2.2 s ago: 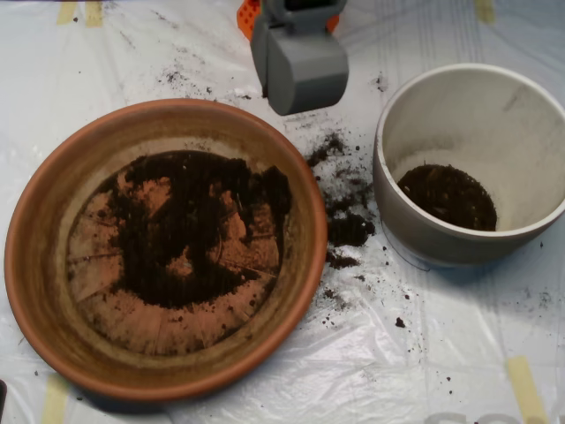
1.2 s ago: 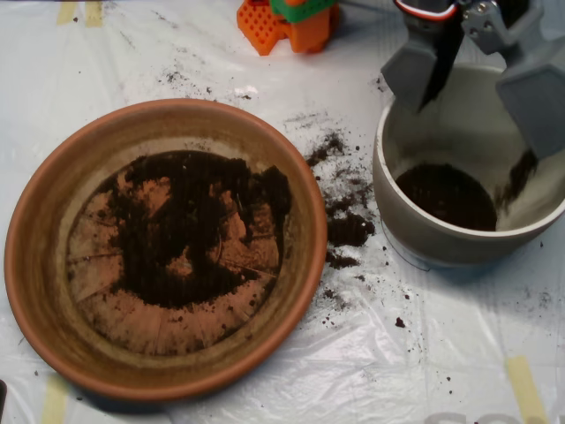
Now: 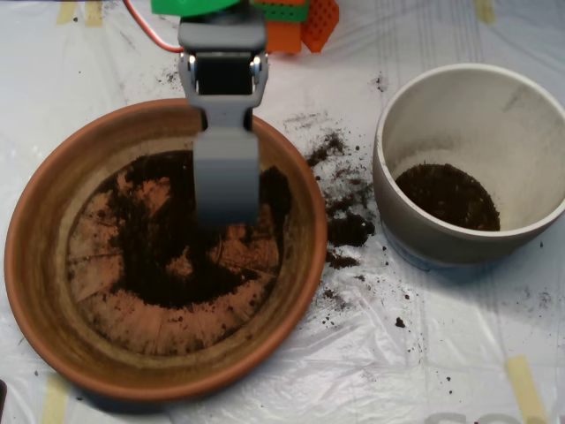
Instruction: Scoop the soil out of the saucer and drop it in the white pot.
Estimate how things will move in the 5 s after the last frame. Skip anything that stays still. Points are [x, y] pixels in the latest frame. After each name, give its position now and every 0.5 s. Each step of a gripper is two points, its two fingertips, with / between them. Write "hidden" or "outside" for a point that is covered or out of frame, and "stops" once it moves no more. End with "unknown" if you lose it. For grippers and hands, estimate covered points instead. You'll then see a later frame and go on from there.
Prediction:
gripper: [230, 164]/[228, 214] [199, 182]/[192, 274] [205, 206]/[215, 305] [206, 207]/[223, 293] [190, 199]/[210, 283] [199, 200]/[223, 274] [194, 199]/[217, 263] [184, 191]/[193, 216] [194, 177]/[194, 177] [236, 154]/[236, 154] [344, 101]/[345, 101]

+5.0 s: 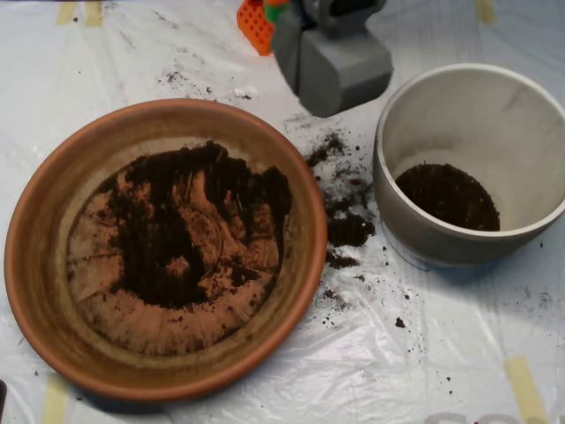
dark soil: [185, 216] [185, 216] [185, 216] [185, 216] [185, 216] [185, 216] [185, 216] [185, 216] [187, 212] [189, 209] [191, 205]
gripper: [333, 104]/[333, 104] [466, 89]/[497, 93] [447, 106]/[552, 135] [370, 96]/[429, 125] [213, 162]/[221, 238] [171, 188]/[155, 269] [162, 215]/[122, 294] [165, 228]/[135, 313] [167, 223]/[155, 273] [188, 189]/[187, 195] [220, 177]/[220, 177]

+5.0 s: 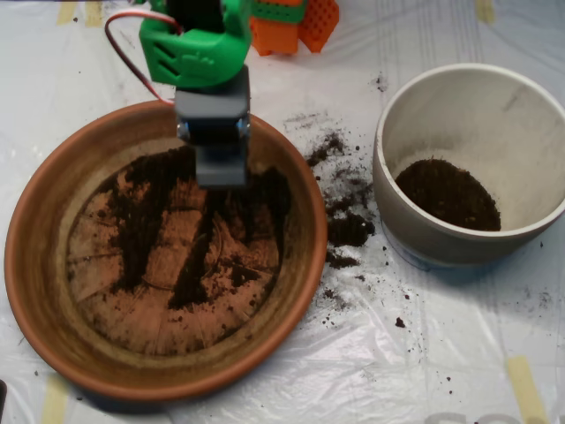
gripper: [224, 174]/[224, 174] [328, 127]/[328, 127] [445, 121]/[466, 130] [448, 113]/[553, 154] [286, 125]/[288, 186] [219, 175]/[204, 261] [220, 177]/[208, 273] [217, 178]/[198, 270] [210, 191]/[186, 285] [205, 209]/[181, 308] [201, 231]/[187, 301]

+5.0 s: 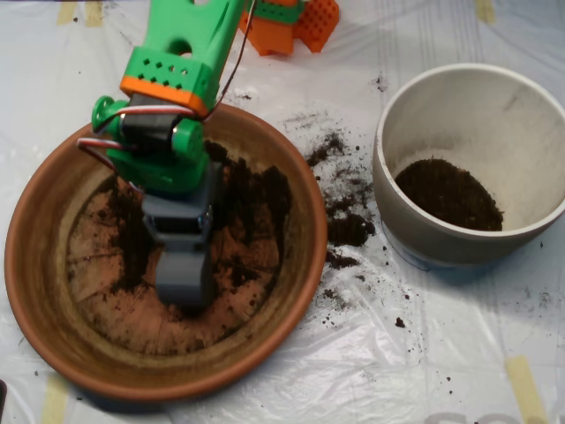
gripper: [201, 231]/[187, 301] [216, 198]/[212, 240] [222, 184]/[222, 184] [257, 173]/[257, 173] [365, 114]/[365, 114] [457, 122]/[492, 129] [456, 109]/[561, 135] [267, 142]/[264, 202] [170, 182]/[138, 258] [160, 199]/[131, 277] [139, 227]/[111, 291]

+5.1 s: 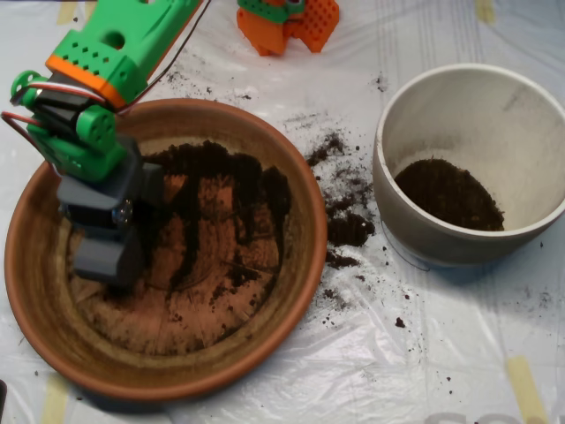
dark soil: [192, 197] [196, 191] [200, 188] stops
gripper: [133, 231]/[115, 273] [165, 206]/[163, 212] [221, 188]/[221, 188] [314, 123]/[314, 123] [444, 109]/[444, 109] [466, 106]/outside [364, 106]/[422, 153] [229, 169]/[251, 242] [222, 169]/[264, 222] [218, 165]/[264, 202] [223, 173]/[283, 224]

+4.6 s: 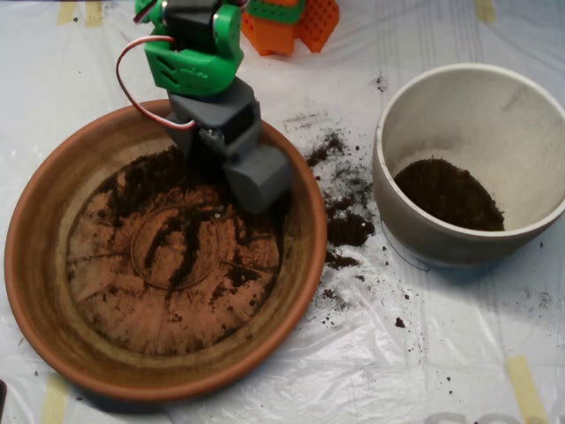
gripper: [217, 165]/[263, 203] [227, 174]/[286, 223] [214, 171]/[261, 207] [195, 186]/[222, 206] [196, 180]/[196, 180] [233, 174]/[233, 174] [300, 122]/[300, 122] [414, 79]/[414, 79] [442, 72]/[511, 78] [392, 81]/[465, 109] [208, 149]/[180, 213]

